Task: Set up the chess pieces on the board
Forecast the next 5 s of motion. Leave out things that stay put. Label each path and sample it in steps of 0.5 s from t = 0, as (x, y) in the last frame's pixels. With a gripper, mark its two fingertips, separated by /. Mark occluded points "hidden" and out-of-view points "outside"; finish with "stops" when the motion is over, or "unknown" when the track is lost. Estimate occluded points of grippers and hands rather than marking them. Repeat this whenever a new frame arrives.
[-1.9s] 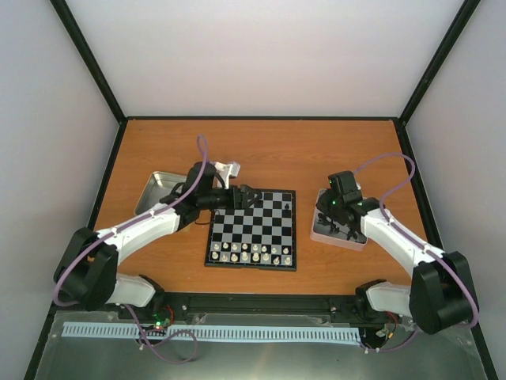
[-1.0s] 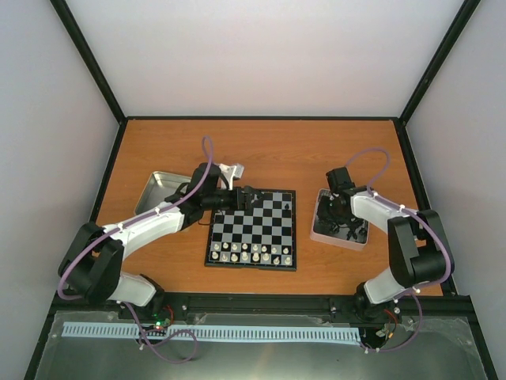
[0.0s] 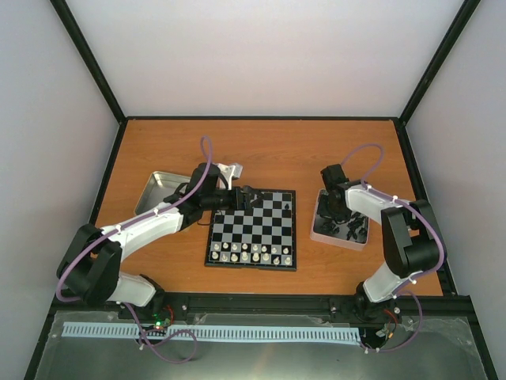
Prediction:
black chess knight: hidden hidden (277, 176) (264, 179) (253, 182) (252, 184) (251, 187) (241, 188) hidden hidden hidden
left gripper: (263, 194)/(260, 199) (261, 192)/(259, 196) (254, 167)/(254, 171) (254, 168)/(253, 176) (255, 173)/(251, 183) (255, 178)/(251, 186) (251, 183)/(250, 188) (240, 184)/(239, 189) (237, 187)/(236, 193) (235, 191)/(233, 196) (234, 191)/(232, 198)
right gripper: (321, 211)/(326, 216) (319, 198)/(322, 203) (283, 177)/(283, 182) (263, 177)/(263, 182) (252, 181)/(252, 185) (251, 183)/(251, 187) (254, 182)/(252, 189) (266, 179)/(258, 187) (268, 184)/(264, 193) (271, 190)/(271, 199) (272, 193)/(274, 202)

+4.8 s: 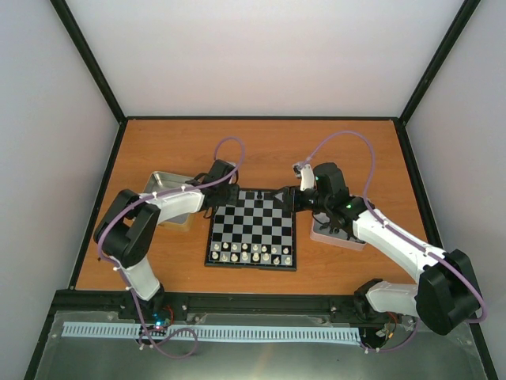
black chess pawn: hidden hidden hidden hidden hidden hidden hidden (340, 207) (339, 208) (325, 206) (300, 202)
left gripper: (233, 192)/(232, 198) (236, 190)/(232, 199) (234, 166)/(232, 179) (230, 173)/(226, 188) (234, 172)/(229, 188) (235, 172)/(229, 188) (235, 172)/(229, 188) (236, 173)/(230, 188) (236, 173)/(230, 188) (239, 175)/(235, 187) (247, 177)/(243, 186)
right gripper: (272, 193)/(274, 202) (272, 193)/(274, 202) (296, 191)/(298, 201) (336, 213)/(345, 222) (337, 223)/(346, 232) (337, 222)/(345, 231) (337, 221)/(345, 228) (340, 215)/(344, 220) (340, 211)/(344, 216) (327, 209)/(329, 214) (301, 204)/(302, 209)

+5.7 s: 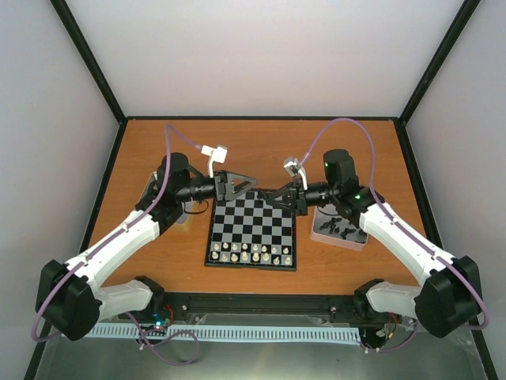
black chess pawn: (265, 197) (259, 194) (259, 193) (264, 198) hidden hidden hidden hidden (277, 204) hidden hidden
left gripper: (257, 180)/(255, 184) (259, 186)/(258, 190) (259, 186)/(257, 190) (265, 195)/(263, 200) (280, 201)/(277, 207) (279, 203)/(275, 208) (280, 203)/(275, 209) (281, 193)/(275, 201) (263, 179)/(259, 191) (229, 177)/(226, 192) (229, 178)/(226, 194)
right gripper: (266, 197)/(266, 202) (260, 196)/(260, 200) (261, 195)/(261, 200) (293, 190)/(295, 196) (316, 185)/(319, 195) (319, 184)/(322, 195) (318, 185)/(321, 195) (311, 187)/(314, 195) (292, 194)/(293, 200) (268, 198)/(268, 206) (266, 198)/(266, 208)

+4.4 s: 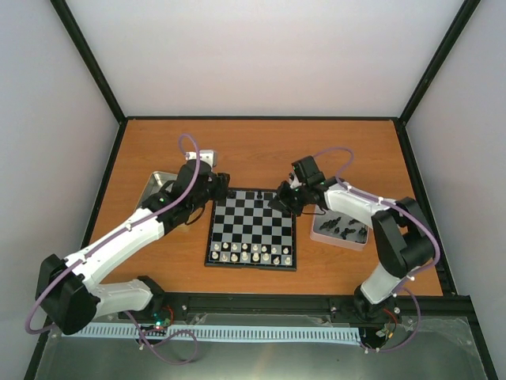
left gripper: (229, 177)/(226, 192) (229, 178)/(226, 194) (229, 180)/(226, 196) (230, 180)/(226, 196) (230, 180)/(227, 196) (229, 179)/(226, 195) (228, 177)/(225, 194) (227, 178)/(224, 195) (233, 188)/(229, 203) (247, 197)/(243, 209) (253, 196)/(251, 205)
right gripper: (270, 199)/(270, 207) (266, 198)/(266, 208) (264, 199)/(265, 211) (262, 198)/(263, 211) (260, 198)/(262, 211) (258, 199)/(261, 210) (257, 201)/(259, 208) (257, 202)/(259, 207) (258, 199)/(259, 204) (255, 195)/(256, 200) (251, 194)/(252, 199)

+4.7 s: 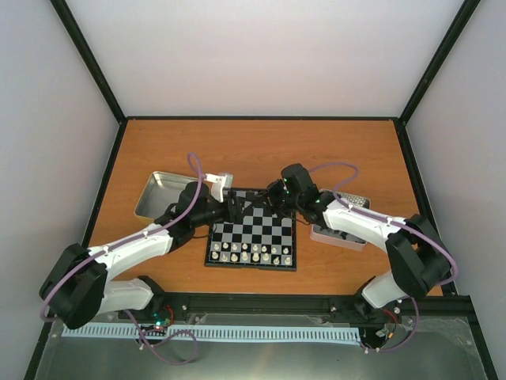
black chess pawn: (254, 197) (250, 196) hidden hidden hidden hidden hidden (221, 201) stops
left gripper: (252, 197)/(250, 208) (253, 195)/(251, 202) (247, 196)/(245, 200) (238, 197)/(235, 202) (228, 198)/(224, 203) (224, 199)/(220, 203) (226, 196)/(221, 203) (228, 177)/(226, 185) (230, 178)/(228, 185) stops
right gripper: (253, 195)/(254, 199) (249, 193)/(252, 198) (258, 193)/(261, 199) (276, 194)/(279, 200) (294, 194)/(297, 201) (302, 195)/(305, 202) (304, 196)/(307, 203) (326, 207)/(332, 215) (325, 214)/(333, 222) stops

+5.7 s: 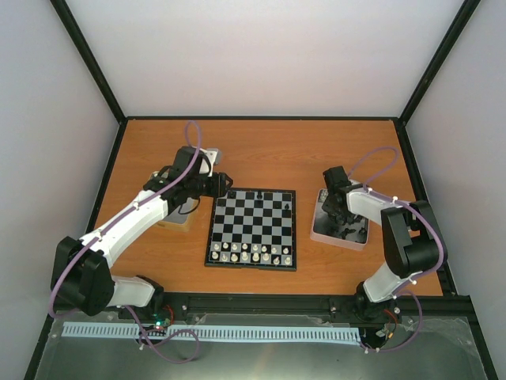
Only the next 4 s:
small black chess piece: hidden hidden hidden hidden hidden hidden (260, 192) (255, 193) (250, 194)
left gripper: (233, 180)/(231, 186) (233, 180)/(231, 186) (233, 180)/(231, 186) (234, 181)/(231, 187) (234, 181)/(232, 187) (241, 175)/(239, 180) (252, 173)/(251, 177) (255, 183)/(255, 187) (254, 188)/(253, 192)
right gripper: (325, 211)/(333, 219) (325, 211)/(332, 219) (325, 211)/(331, 218) (326, 212)/(331, 218) (326, 213)/(331, 218) (313, 185)/(315, 190) (272, 187)/(272, 192) (251, 193)/(251, 197) (247, 194)/(247, 198)

